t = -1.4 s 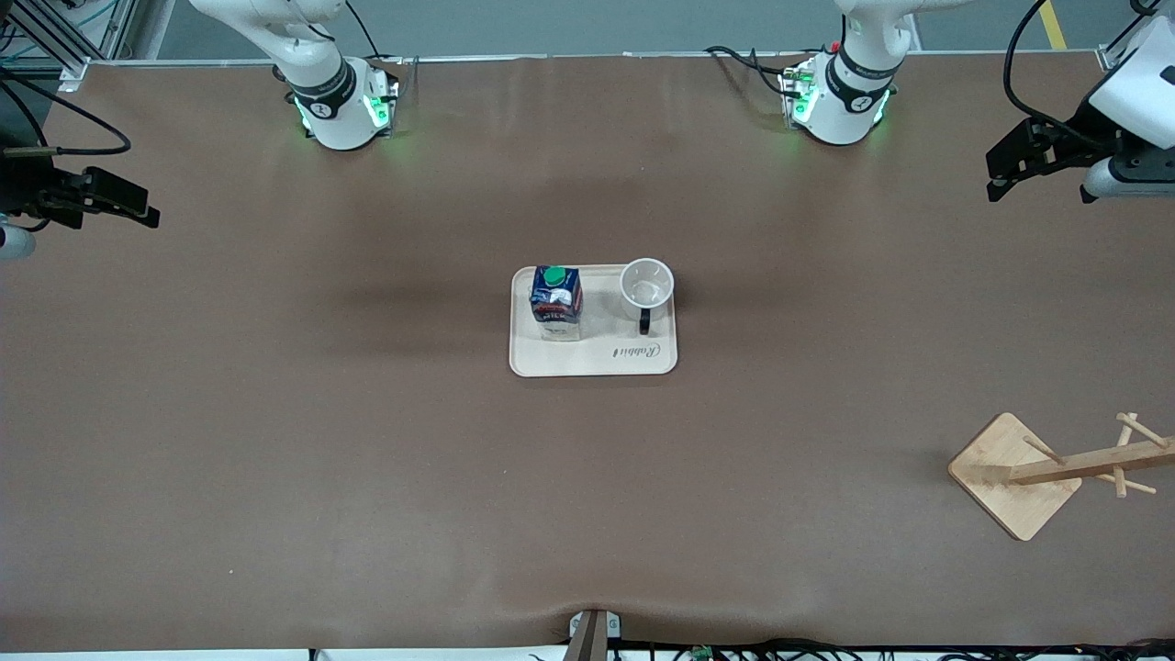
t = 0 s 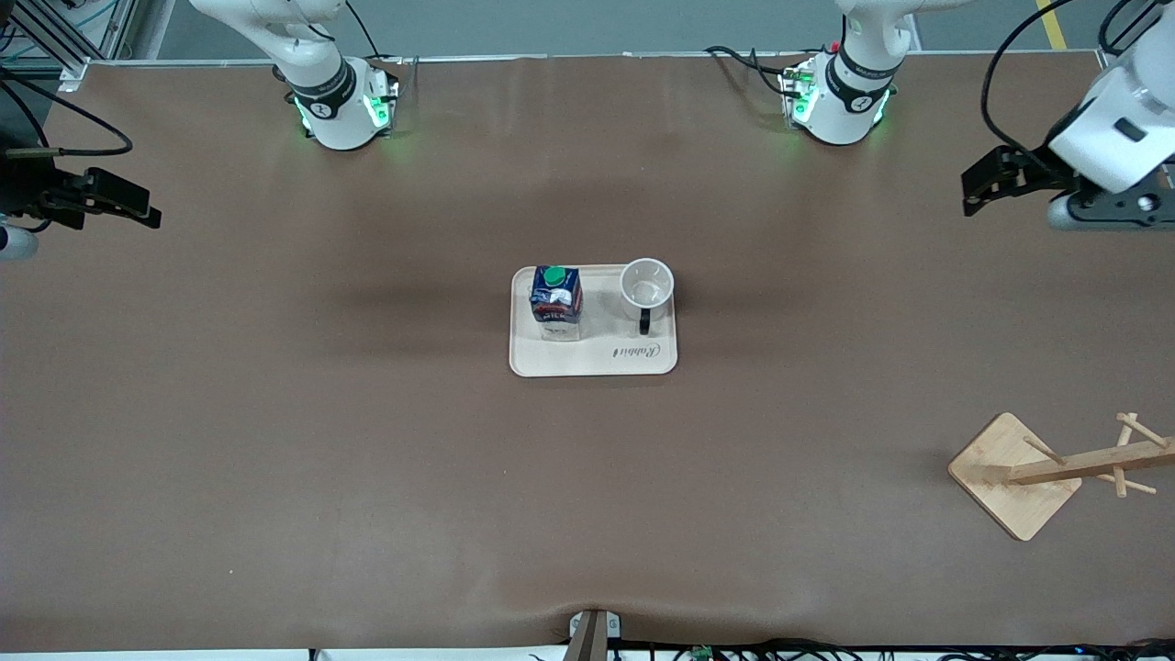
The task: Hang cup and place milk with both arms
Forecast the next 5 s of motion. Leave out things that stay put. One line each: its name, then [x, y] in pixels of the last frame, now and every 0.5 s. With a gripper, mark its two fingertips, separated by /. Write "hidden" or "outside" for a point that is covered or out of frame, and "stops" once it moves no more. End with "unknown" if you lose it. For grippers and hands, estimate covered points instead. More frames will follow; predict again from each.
white smiley mug: [646, 294] [646, 294] [646, 294] [646, 294] [646, 294] [646, 294] [645, 299] [672, 313] [758, 337] [865, 353] [966, 359]
robot's left gripper: [969, 209]/[1048, 210] [849, 228]/[919, 226] [750, 251]/[809, 251] [682, 264]/[734, 268] [655, 277]/[703, 280] [656, 282]/[685, 285] [666, 287]/[670, 287] [683, 300]/[686, 301] [790, 331]/[795, 331] [893, 343]/[897, 343] [1014, 355]/[1019, 356]
robot's right gripper: [86, 222]/[156, 221] [87, 222]/[158, 221] [87, 222]/[158, 221] [88, 222]/[158, 221] [89, 223]/[160, 222] [90, 224]/[160, 223] [90, 224]/[160, 223] [92, 225]/[162, 224] [117, 241]/[185, 238] [198, 247]/[266, 236] [311, 250]/[374, 247]

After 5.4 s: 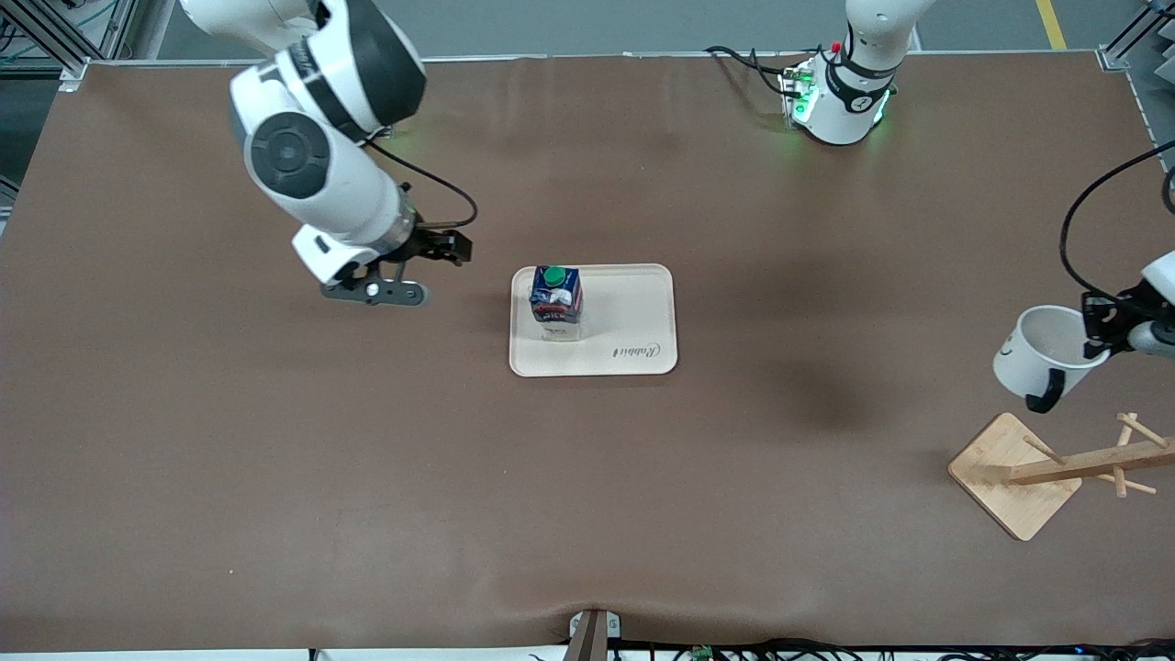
white smiley mug: [1046, 356] [1075, 369] [1096, 380] [1105, 386] [1121, 390] [1101, 457] [1098, 432] [1096, 439] [1095, 442] [1099, 431] [1102, 422]
blue milk carton: [556, 301] [556, 301] [556, 301] [556, 301] [556, 301] [533, 294] [431, 306] [323, 325] [239, 341] [235, 347] [232, 349]
robot's left gripper: [1091, 353]/[1096, 354] [1111, 360]/[1116, 361] [1137, 379]/[1143, 381] [1153, 384]/[1159, 386] [1167, 391]/[1172, 393] [1153, 385]/outside [1091, 343]/[1157, 360] [1010, 304]/[1078, 303] [1000, 304]/[1077, 300] [1009, 303]/[1088, 299] [988, 299]/[1067, 297]
robot's right gripper: [401, 254]/[460, 259] [481, 254]/[537, 261] [517, 275]/[570, 281] [528, 284]/[580, 290] [530, 294]/[568, 297] [505, 276]/[538, 281] [395, 295]/[430, 301] [275, 313]/[311, 313] [180, 344]/[214, 341] stops

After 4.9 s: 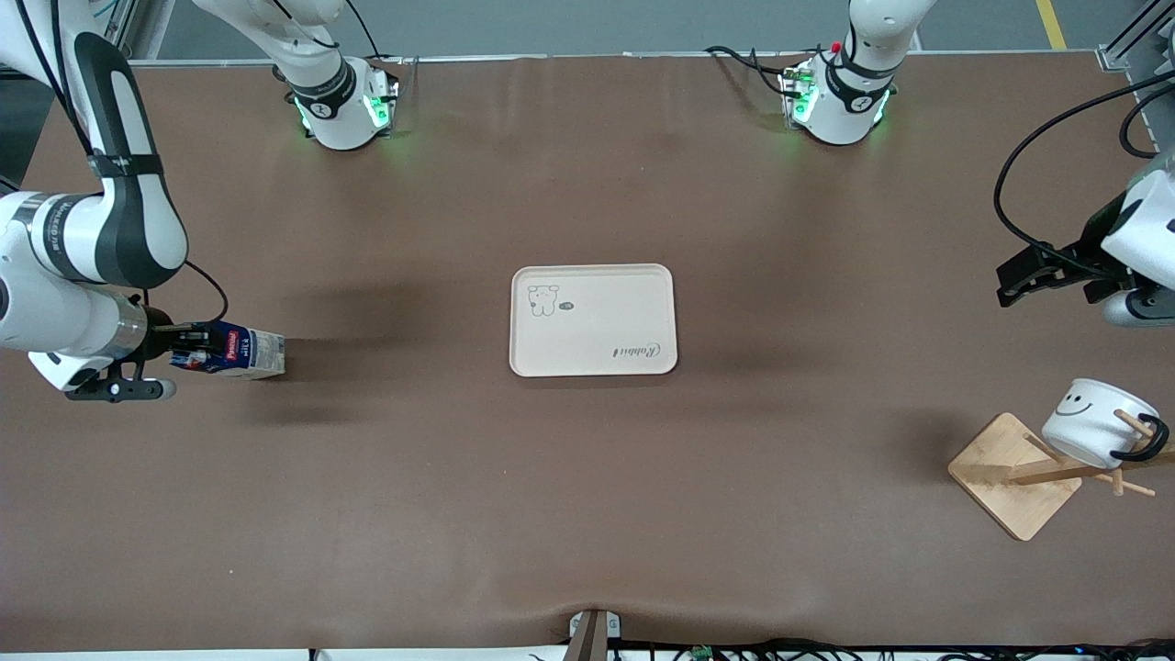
robot's left gripper: [1003, 299]/[1082, 296] [973, 283]/[1057, 280] [976, 256]/[1061, 251] [980, 251]/[1065, 246] [972, 250]/[1056, 245] [986, 248]/[1068, 241] stops
robot's right gripper: [185, 346]/[218, 345] [185, 343]/[216, 344] [169, 340]/[223, 342] [170, 340]/[224, 342] [176, 342]/[229, 343] [182, 355]/[237, 354] [169, 341]/[227, 335] [99, 283]/[163, 276] [93, 216]/[160, 220] [94, 206]/[162, 208] [87, 202]/[154, 205]

